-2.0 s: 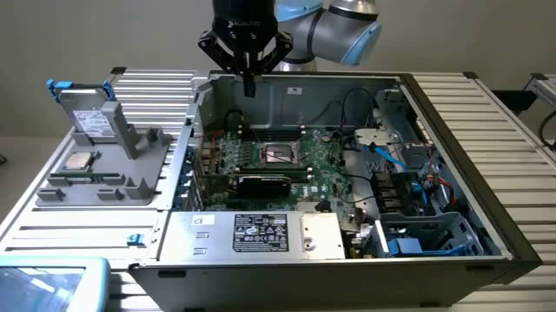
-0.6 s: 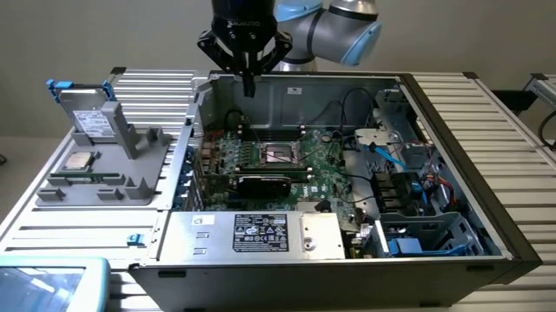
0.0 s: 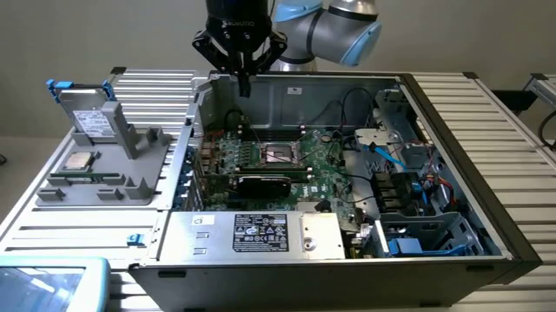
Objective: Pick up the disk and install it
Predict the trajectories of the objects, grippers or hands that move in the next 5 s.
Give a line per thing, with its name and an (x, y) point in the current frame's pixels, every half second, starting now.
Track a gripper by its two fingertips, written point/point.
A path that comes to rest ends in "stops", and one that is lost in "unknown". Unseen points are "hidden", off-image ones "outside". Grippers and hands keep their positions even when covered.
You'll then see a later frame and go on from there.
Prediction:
gripper: (240, 95)/(240, 95) (235, 95)/(234, 95) (231, 95)/(231, 95) (231, 95)/(230, 95) (231, 95)/(230, 95) (230, 95)/(230, 95) (224, 95)/(223, 95) (211, 95)/(210, 94) (198, 93)/(198, 93) (187, 91)/(187, 91) (175, 89)/(175, 89)

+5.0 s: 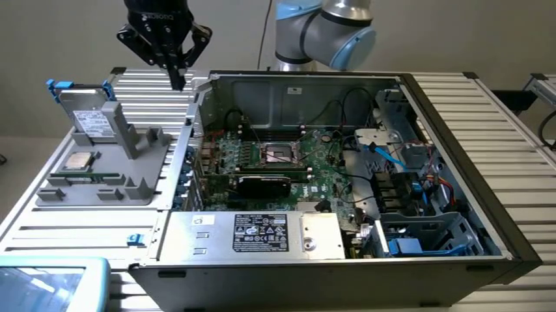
gripper: (175, 89)/(175, 89) (163, 87)/(162, 87) (150, 85)/(150, 85) (138, 84)/(138, 84) (126, 82)/(125, 82) (114, 80)/(114, 80) (103, 78)/(103, 78) (93, 75)/(93, 75) (85, 72)/(85, 72) (78, 69)/(77, 69) (70, 66)/(70, 66)

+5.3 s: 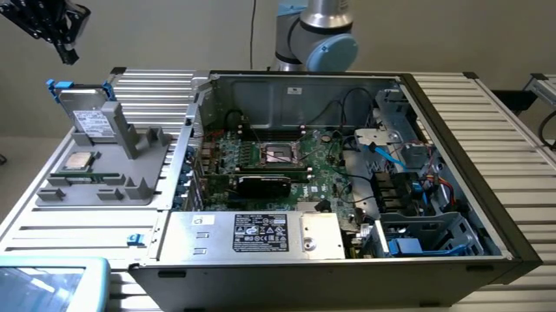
gripper: (66, 64)/(65, 64) (58, 61)/(58, 61) (50, 59)/(50, 59) (45, 58)/(45, 58) (45, 58)/(45, 58) (45, 58)/(45, 58) (45, 58)/(45, 58) (46, 59)/(45, 59) (47, 65)/(47, 65) (49, 70)/(49, 70) (51, 74)/(50, 73)

